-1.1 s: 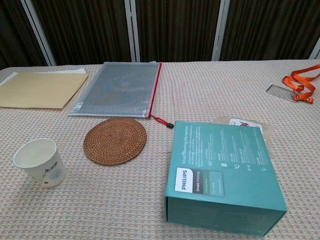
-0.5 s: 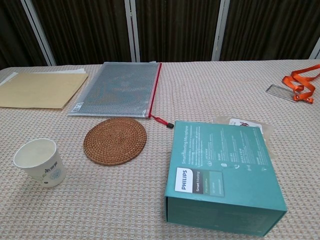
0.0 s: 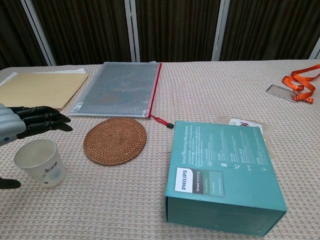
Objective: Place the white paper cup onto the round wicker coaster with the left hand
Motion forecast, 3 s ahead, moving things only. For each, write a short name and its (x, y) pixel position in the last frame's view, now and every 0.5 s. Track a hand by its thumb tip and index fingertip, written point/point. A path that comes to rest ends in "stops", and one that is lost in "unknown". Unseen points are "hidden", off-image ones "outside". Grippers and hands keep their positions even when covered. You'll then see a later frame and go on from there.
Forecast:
white paper cup: (41, 163) (49, 158) (57, 144) (101, 104) (110, 118) (109, 123) (109, 123)
left robot hand: (19, 185)/(71, 130) (42, 171)/(74, 141) (54, 151)/(75, 128) (99, 111)/(116, 89) (110, 124)/(123, 102) (102, 142)/(127, 90) (26, 97)/(41, 26)

